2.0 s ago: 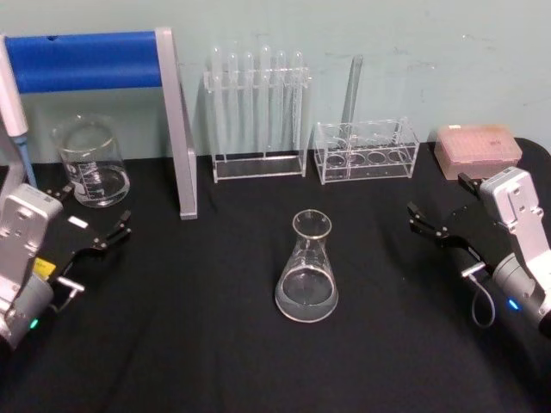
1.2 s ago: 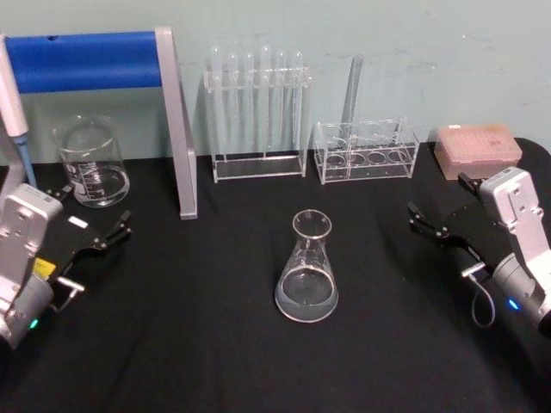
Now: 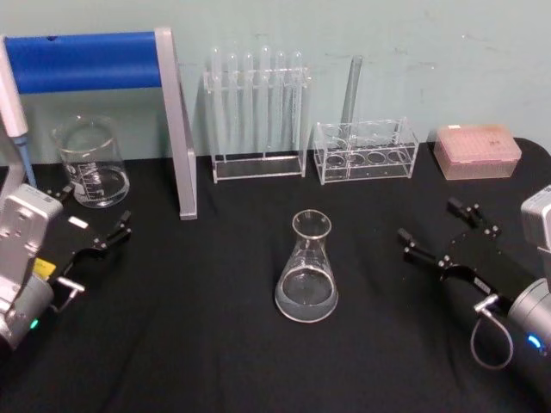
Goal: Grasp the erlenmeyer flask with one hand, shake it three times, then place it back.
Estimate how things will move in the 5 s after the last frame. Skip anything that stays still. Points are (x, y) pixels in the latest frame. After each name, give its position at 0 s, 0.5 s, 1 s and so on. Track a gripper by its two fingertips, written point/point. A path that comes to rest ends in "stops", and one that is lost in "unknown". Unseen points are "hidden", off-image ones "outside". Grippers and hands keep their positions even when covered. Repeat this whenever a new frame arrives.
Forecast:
glass erlenmeyer flask: (307, 271) (307, 271) (307, 271) (307, 271) (307, 271) (307, 271) (307, 271) (309, 269) (310, 266) (309, 253) (301, 241)
robot's right gripper: (405, 232)/(452, 203) (365, 261)/(404, 226) (327, 279)/(361, 237) (304, 263)/(338, 223) (291, 252)/(325, 214) (287, 249)/(322, 213) (288, 247)/(321, 213) (295, 239)/(313, 220) (297, 238)/(313, 222) (299, 221)/(315, 205) (298, 203)/(315, 187)

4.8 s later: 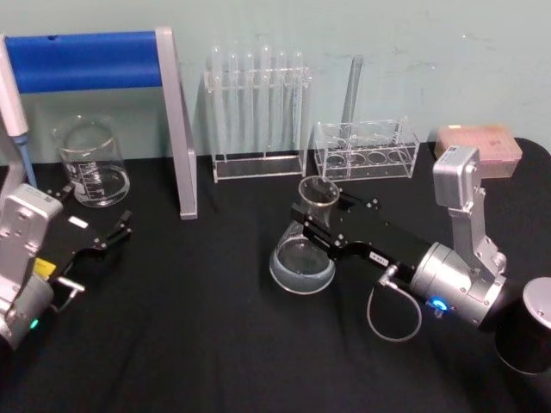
glass erlenmeyer flask: (307, 240) (292, 243) (277, 246) (264, 252) (292, 227) (319, 203) (311, 205) (303, 208) (275, 225) (248, 247) (275, 227)
robot's right gripper: (298, 207)/(315, 191) (298, 202)/(315, 186) (285, 201)/(303, 185) (235, 230)/(252, 210) (231, 231)/(248, 211) (308, 168)/(327, 154) (368, 142)/(389, 131) (344, 146)/(365, 135) (258, 190)/(277, 173) (226, 219)/(243, 198) (253, 197)/(271, 179)

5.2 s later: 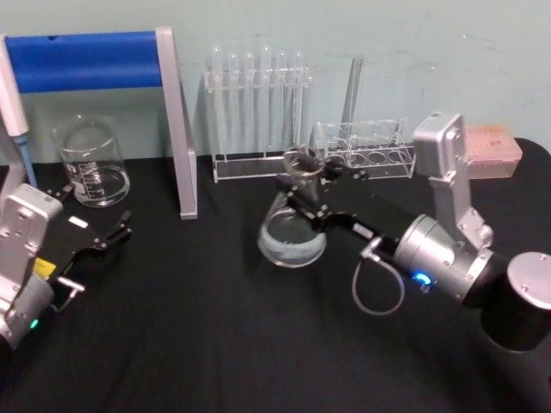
glass erlenmeyer flask: (295, 212) (354, 185) (379, 181) (347, 190) (289, 216) (253, 252) (264, 242) (319, 198) (367, 175) (378, 177) (350, 188)
robot's right gripper: (281, 178)/(300, 161) (347, 149)/(368, 137) (371, 145)/(392, 134) (340, 153)/(360, 141) (274, 182)/(293, 165) (236, 219)/(254, 199) (246, 210)/(263, 190) (307, 161)/(326, 146) (363, 138)/(384, 126) (373, 141)/(394, 130) (335, 155)/(355, 141)

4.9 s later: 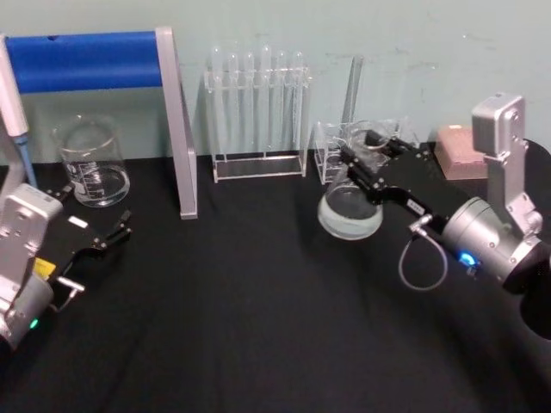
glass erlenmeyer flask: (356, 185) (325, 202) (305, 219) (302, 235) (299, 251) (298, 258) (297, 262) (296, 267) (298, 271) stops
robot's right gripper: (344, 151)/(364, 138) (300, 174)/(319, 159) (292, 181)/(311, 165) (287, 202)/(305, 186) (286, 218)/(304, 203) (284, 228)/(302, 214) (283, 233)/(300, 219) (282, 235)/(299, 220) (279, 237)/(302, 217) (272, 244)/(310, 212) (275, 244)/(313, 211)

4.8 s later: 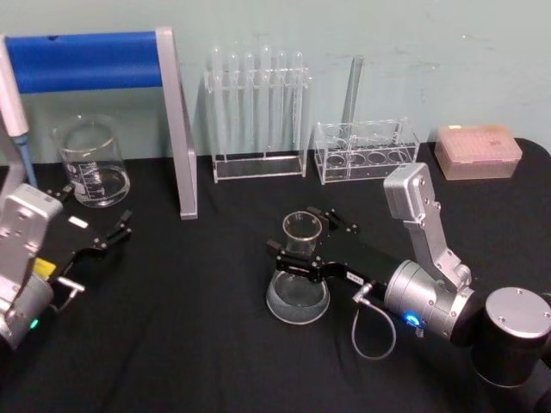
robot's right gripper: (272, 244)/(310, 212) (281, 255)/(318, 220) (298, 269)/(333, 231) (327, 263)/(364, 227) (363, 219)/(406, 191) (357, 194)/(404, 168) stops

